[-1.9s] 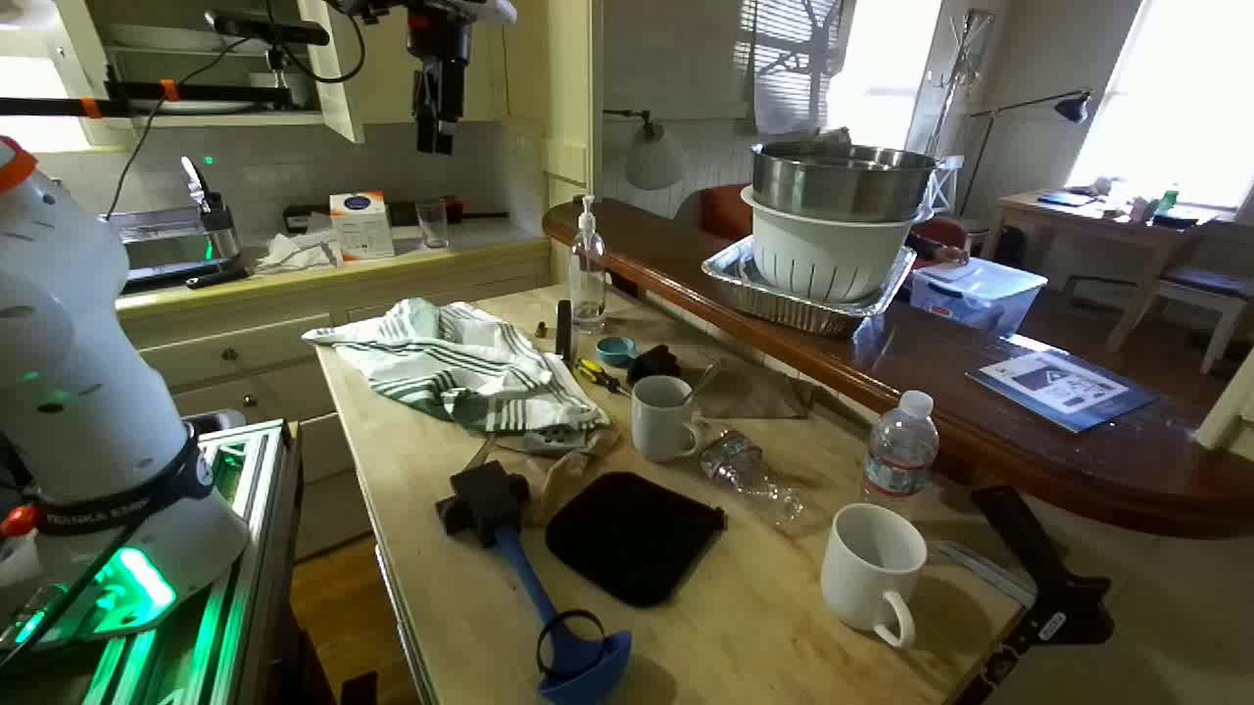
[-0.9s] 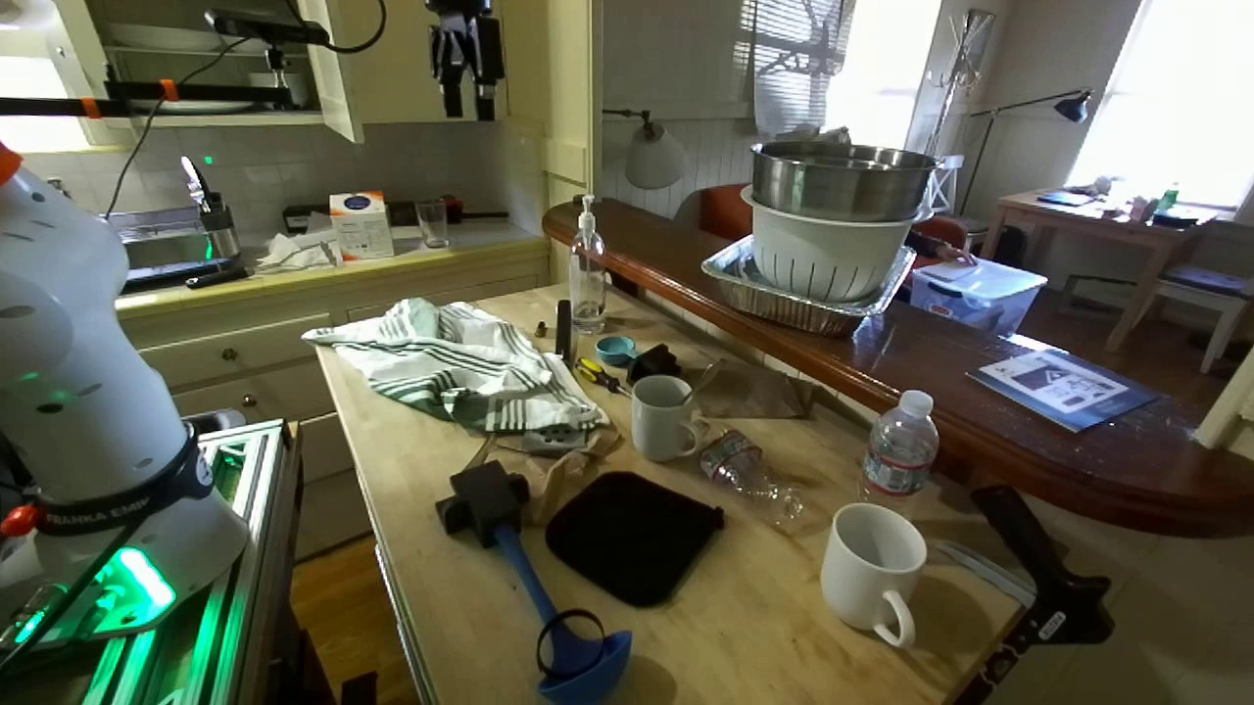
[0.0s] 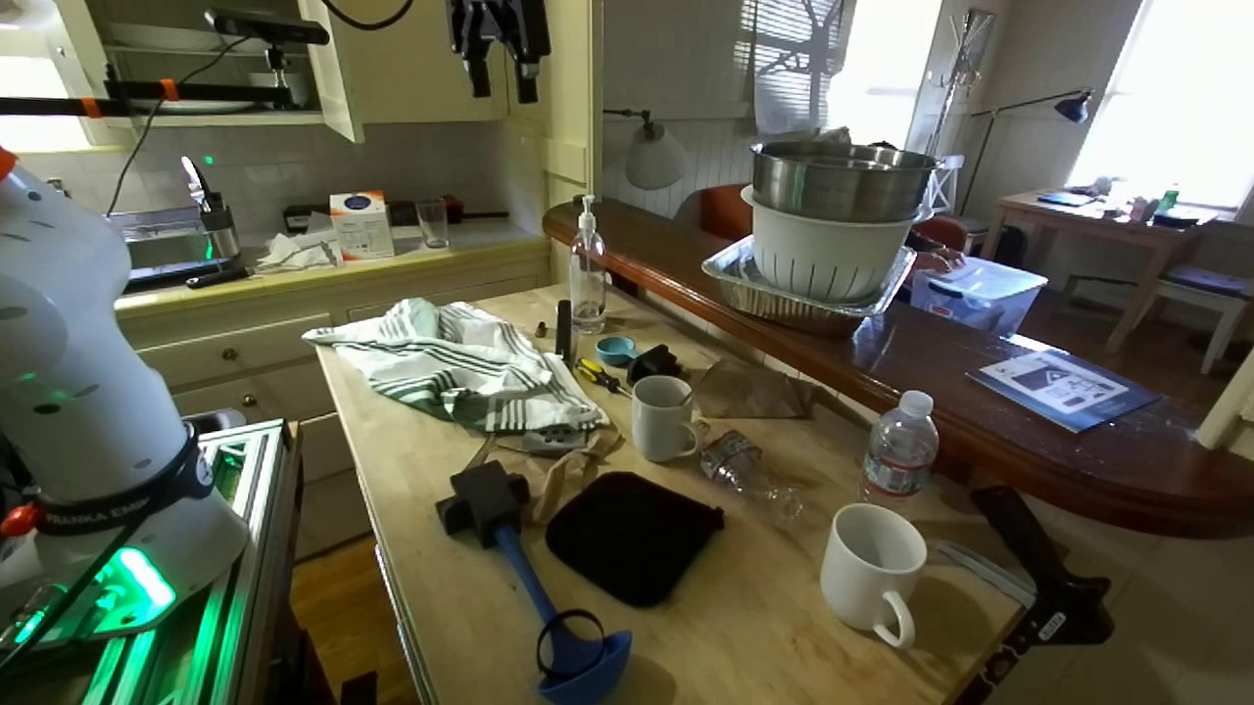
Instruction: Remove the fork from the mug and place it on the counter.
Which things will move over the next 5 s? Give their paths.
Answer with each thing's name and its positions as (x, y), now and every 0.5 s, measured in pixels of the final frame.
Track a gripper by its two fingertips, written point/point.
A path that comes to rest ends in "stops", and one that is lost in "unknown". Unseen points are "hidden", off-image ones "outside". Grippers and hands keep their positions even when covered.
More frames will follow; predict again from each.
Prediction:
gripper: (528, 104)/(485, 99) (593, 132)/(541, 124) (676, 199)/(611, 183) (696, 259)/(634, 229) (698, 263)/(637, 232) (715, 300)/(652, 263) (737, 347)/(680, 304) (736, 373)/(689, 326) (727, 380)/(695, 343) stops

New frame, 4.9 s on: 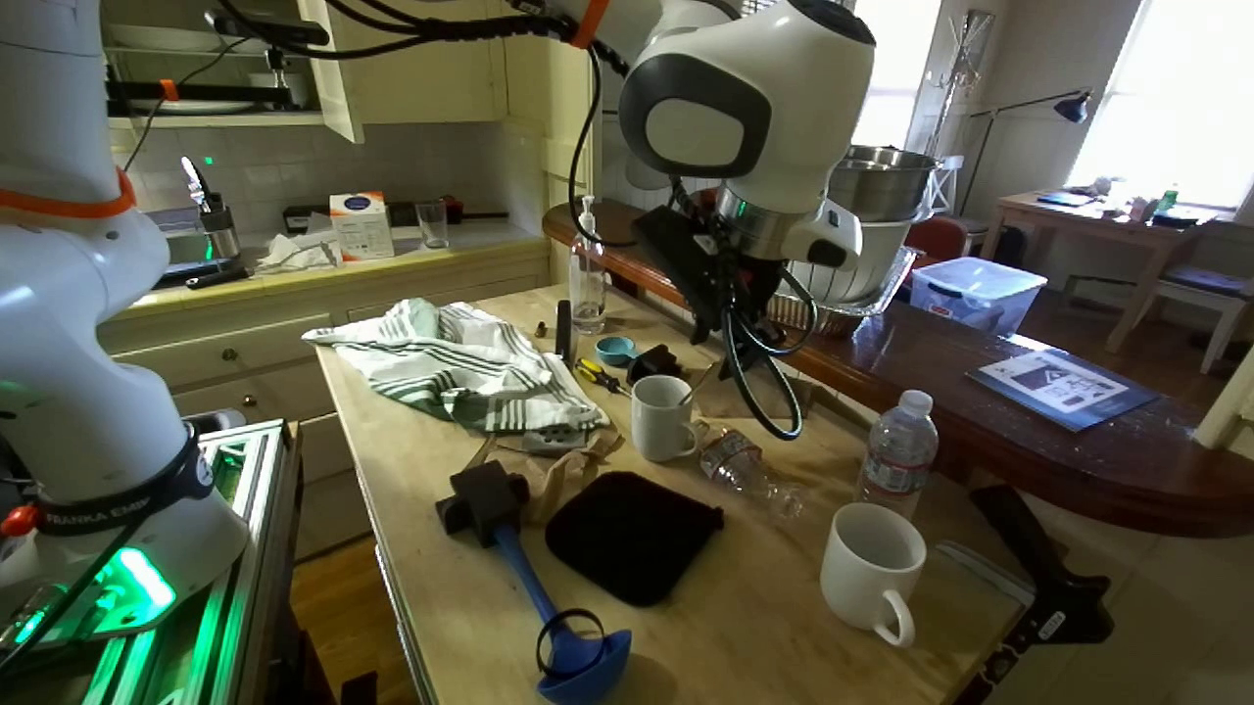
metal fork: (686, 401) (686, 401) (684, 401) (680, 399) (678, 396) (682, 359) (674, 333) hidden hidden hidden hidden
gripper: (724, 379)/(697, 347) (720, 379)/(701, 354) (715, 377)/(704, 362) (711, 368)/(706, 361) (710, 363)/(708, 360) (710, 329)/(707, 327) (698, 284)/(695, 281) (721, 274)/(719, 270) (738, 334)/(736, 330) (739, 418)/(738, 413) (739, 485)/(738, 480)

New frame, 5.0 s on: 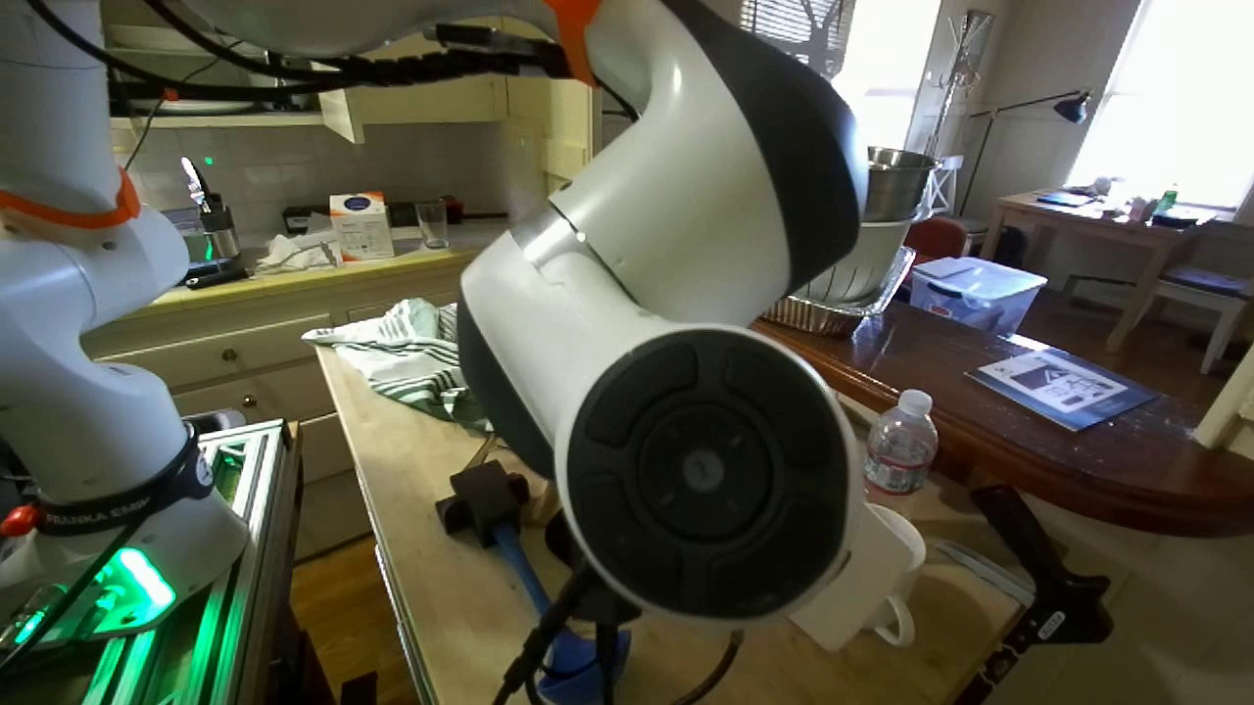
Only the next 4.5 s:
gripper: (739, 485)/(738, 480) (737, 528)/(737, 523) (738, 542)/(738, 537) (743, 542)/(742, 537) (735, 567)/(735, 543) (719, 588)/(719, 564) (711, 601)/(711, 554) (688, 501)/(675, 411) (662, 365)/(639, 315) (575, 195)/(538, 194)

